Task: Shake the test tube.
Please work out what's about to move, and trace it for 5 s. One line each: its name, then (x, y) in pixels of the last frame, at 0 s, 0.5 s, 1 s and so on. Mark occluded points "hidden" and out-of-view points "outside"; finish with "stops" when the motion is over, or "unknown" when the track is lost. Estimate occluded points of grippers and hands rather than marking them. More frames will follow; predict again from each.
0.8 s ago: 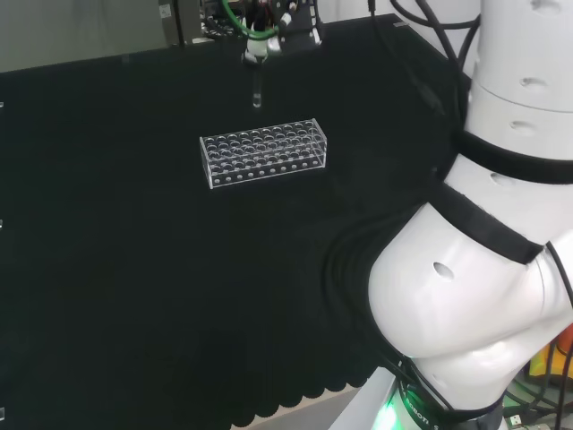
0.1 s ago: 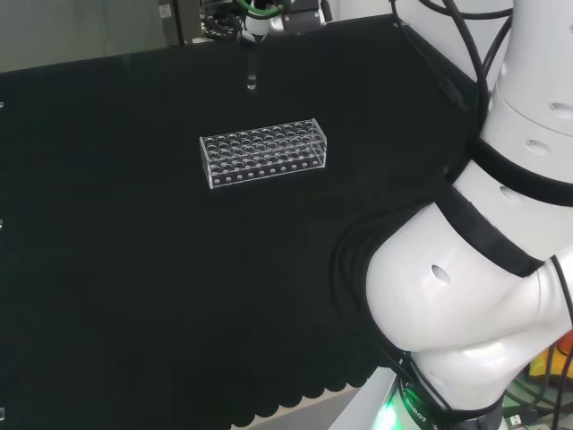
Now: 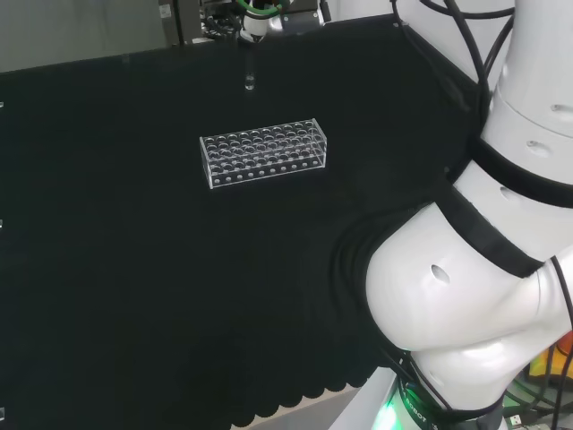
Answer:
clear test tube: (251, 63) (202, 70) (189, 69) (235, 64) (282, 59) (309, 57) (263, 63) (219, 62) (206, 60) (261, 58) (304, 55)
robot's hand: (247, 36) (199, 41) (183, 39) (250, 38) (318, 31) (303, 33) (263, 34) (200, 32) (191, 30) (252, 33) (315, 27)

